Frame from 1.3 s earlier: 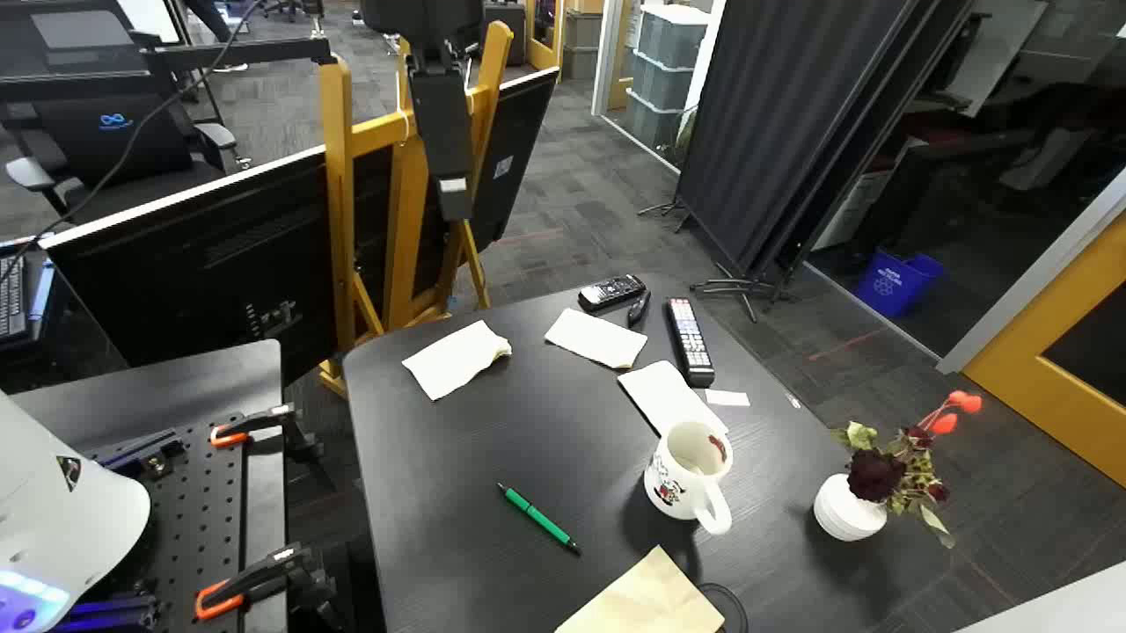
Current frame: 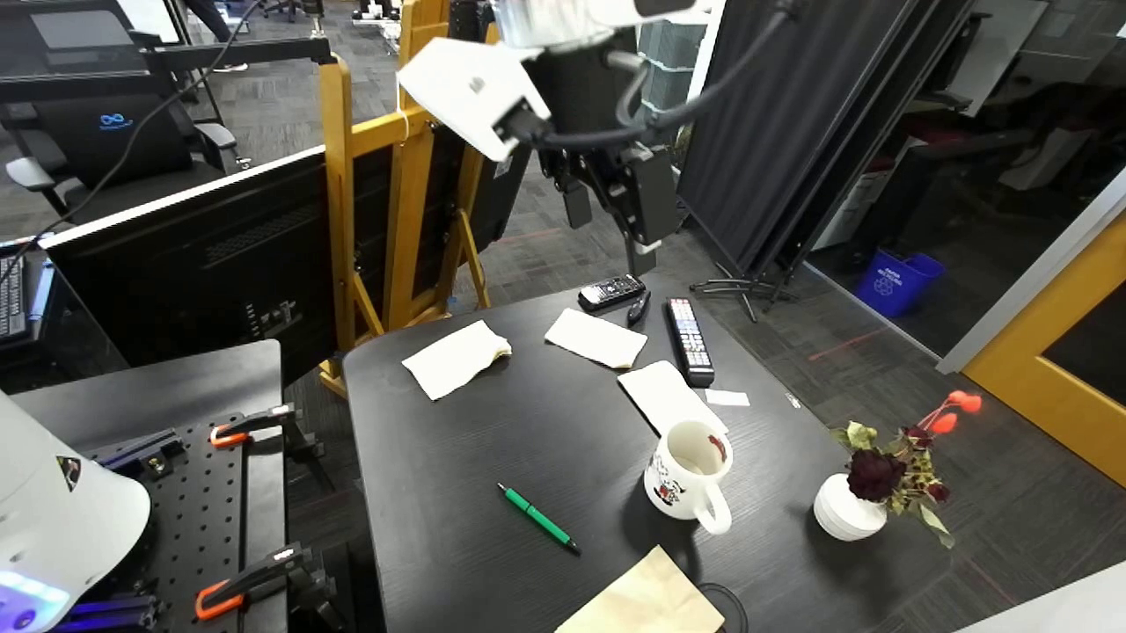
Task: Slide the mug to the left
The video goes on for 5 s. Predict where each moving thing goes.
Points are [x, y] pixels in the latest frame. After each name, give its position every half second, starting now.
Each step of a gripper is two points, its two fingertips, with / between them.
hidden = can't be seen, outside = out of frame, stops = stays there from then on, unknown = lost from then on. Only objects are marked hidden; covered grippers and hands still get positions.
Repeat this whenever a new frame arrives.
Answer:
gripper: [645, 266]/[586, 224] [683, 292]/[616, 253] [681, 295]/[615, 257] [668, 341]/[609, 297] [683, 389]/[629, 343] [704, 414]/[653, 369] [715, 425]/[666, 381] [705, 431]/[658, 386] [693, 438]/[649, 391] [682, 441]/[646, 401] [668, 433]/[657, 421]

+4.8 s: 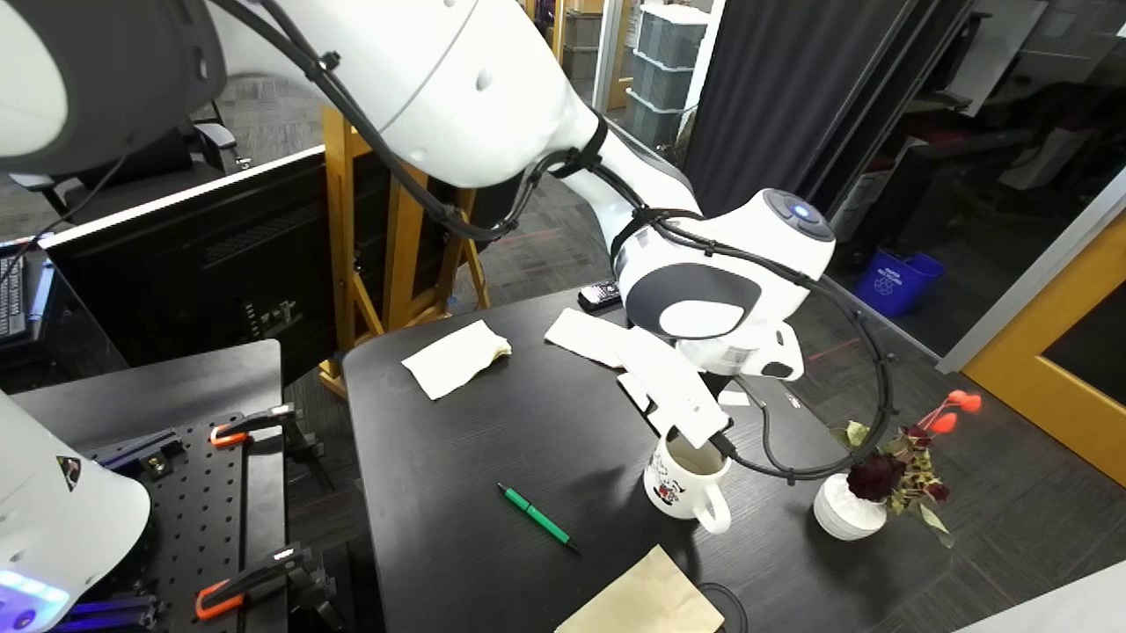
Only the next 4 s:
white printed mug: [686, 475] [669, 456] [652, 437] [623, 411] [581, 379] [566, 371] stops
flat cream napkin: [672, 403] [671, 403] [669, 403] [661, 396] [644, 380] stops
gripper: [673, 437]/[652, 413] [667, 430]/[663, 425] [659, 417]/[656, 413] [613, 376]/[610, 372] [567, 346]/[564, 342] [555, 341]/[550, 336] [563, 346]/[540, 323] [565, 331]/[527, 294] [553, 323]/[514, 285]

